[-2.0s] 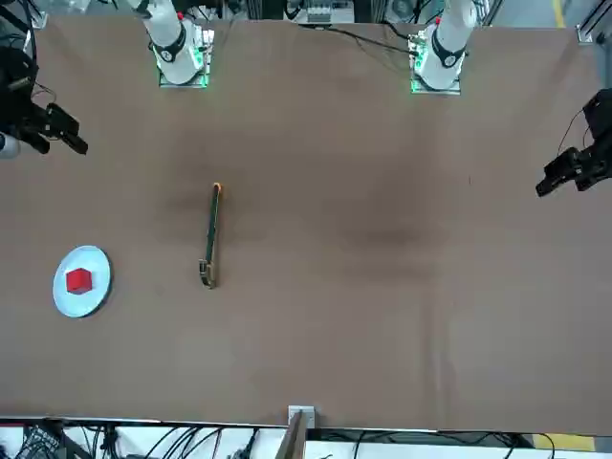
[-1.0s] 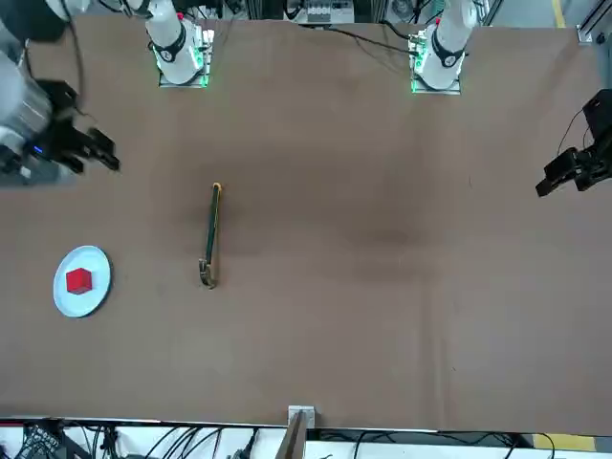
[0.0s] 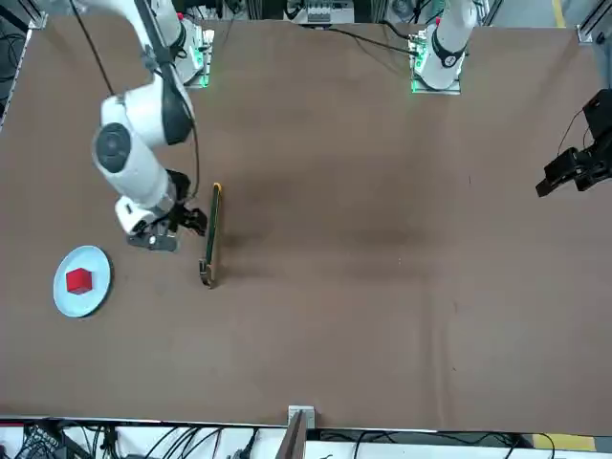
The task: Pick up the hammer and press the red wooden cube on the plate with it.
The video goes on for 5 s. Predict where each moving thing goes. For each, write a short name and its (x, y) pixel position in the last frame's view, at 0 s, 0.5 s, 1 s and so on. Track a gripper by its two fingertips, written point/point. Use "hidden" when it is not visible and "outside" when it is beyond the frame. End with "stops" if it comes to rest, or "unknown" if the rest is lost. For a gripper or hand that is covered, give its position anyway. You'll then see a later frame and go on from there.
hammer with green and yellow handle: (210, 237) (210, 237) (210, 237) (210, 237) (210, 237) (210, 237) (210, 237) (204, 238) (178, 240) (152, 242) (99, 236)
left gripper: (203, 233)/(177, 232) (216, 238)/(192, 235) (218, 243)/(196, 240) (219, 248)/(198, 244) (219, 250)/(200, 246) (218, 251)/(202, 246) (216, 251)/(204, 247) (207, 251)/(199, 248) (180, 253)/(171, 250) (153, 256)/(143, 252) (100, 252)/(88, 247)

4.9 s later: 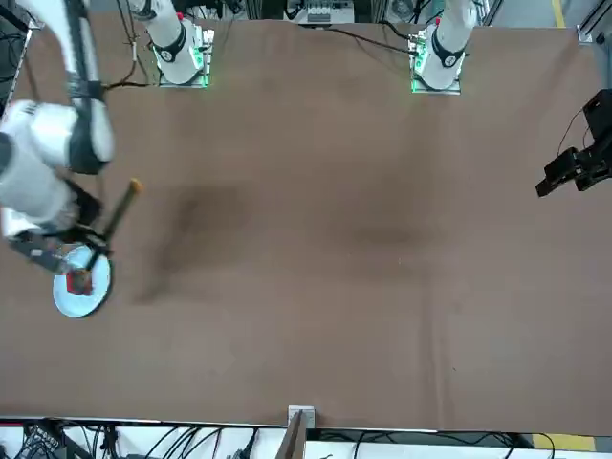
hammer with green and yellow handle: (104, 238) (82, 230) (75, 227) (74, 230) (72, 234) (78, 235) (87, 235) (72, 233) (73, 229) (81, 233) (75, 227)
left gripper: (105, 253)/(94, 249) (84, 246)/(71, 242) (79, 245)/(65, 241) (77, 248)/(64, 244) (76, 252)/(62, 247) (82, 252)/(68, 248) (90, 252)/(76, 249) (76, 251)/(62, 247) (77, 248)/(63, 245) (85, 251)/(71, 247) (80, 245)/(66, 242)

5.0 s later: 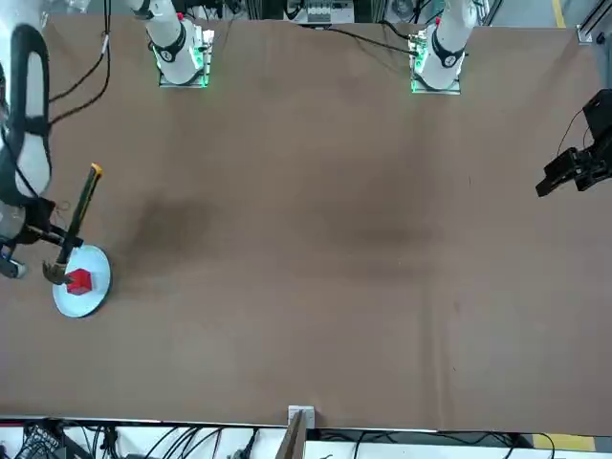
hammer with green and yellow handle: (75, 227) (132, 223) (185, 228) (198, 230) (203, 234) stops
left gripper: (80, 245)/(66, 242) (140, 239)/(125, 237) (194, 240)/(183, 240) (206, 242)/(195, 242) (209, 245)/(199, 244) (215, 244)/(195, 243) (202, 239)/(178, 240) (172, 230)/(143, 231) (134, 219)/(101, 219) (108, 205)/(72, 205) (88, 186)/(51, 185)

